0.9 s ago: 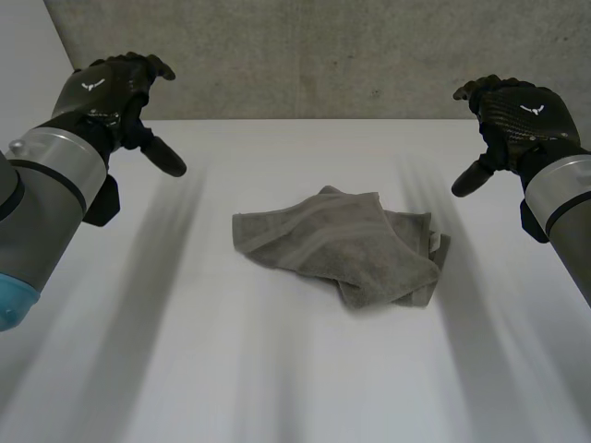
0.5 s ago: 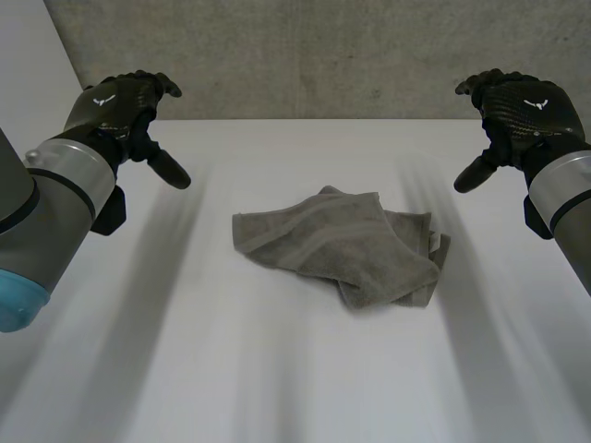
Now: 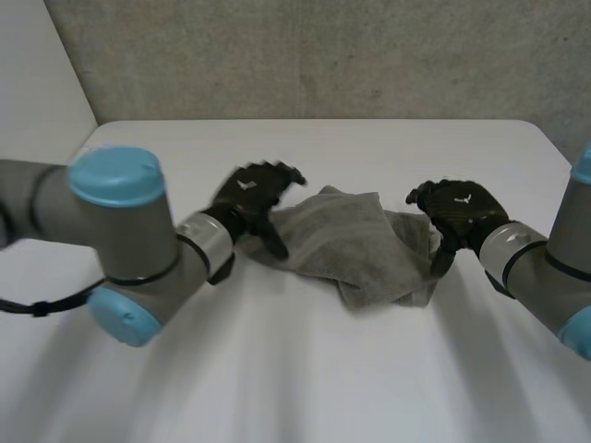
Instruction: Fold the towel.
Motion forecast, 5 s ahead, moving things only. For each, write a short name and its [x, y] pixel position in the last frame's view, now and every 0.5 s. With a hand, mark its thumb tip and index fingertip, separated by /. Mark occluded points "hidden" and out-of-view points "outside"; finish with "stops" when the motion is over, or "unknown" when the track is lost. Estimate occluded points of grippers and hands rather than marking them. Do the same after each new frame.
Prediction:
gray towel: [348, 246] [346, 248] [298, 264] [284, 270] [287, 270] [284, 271] [267, 279] [258, 274] [273, 257] [288, 241] [295, 125]
left hand: [284, 256]/[304, 183] [306, 270]/[324, 241] [196, 297]/[216, 259] [204, 296]/[230, 225] [255, 292]/[285, 236] [243, 272]/[261, 245] [190, 295]/[207, 262] [166, 285]/[181, 251] [155, 246]/[168, 214] [144, 207]/[155, 176] [122, 144]/[134, 108]
right hand: [437, 273]/[408, 201] [440, 280]/[414, 209] [419, 287]/[385, 216] [386, 265]/[348, 197] [359, 246]/[325, 187] [376, 238]/[349, 210] [426, 278]/[389, 245] [427, 263]/[394, 230] [433, 226]/[403, 197] [438, 189]/[412, 164] [472, 146]/[444, 111]

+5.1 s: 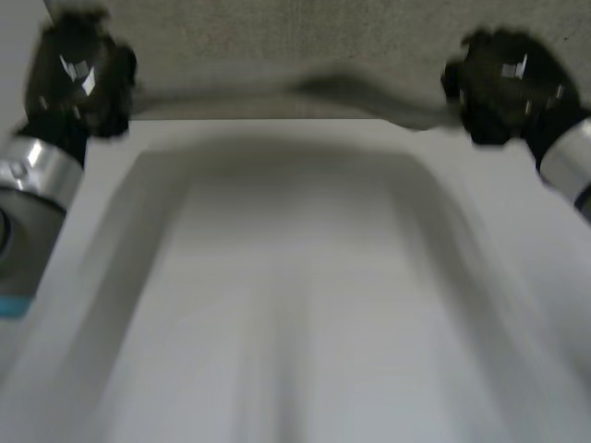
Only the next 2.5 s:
gray towel: [295, 97] [309, 240] [317, 248] [308, 238] [324, 247] [325, 244]
left hand: [117, 130]/[129, 92] [150, 269]/[163, 235] [139, 284]/[155, 252] [124, 275]/[142, 240] [137, 260]/[157, 228] [173, 222]/[186, 201]
right hand: [480, 137]/[452, 100] [468, 281]/[436, 243] [489, 302]/[461, 274] [526, 243]/[500, 217] [546, 209]/[516, 184] [492, 208]/[471, 180]

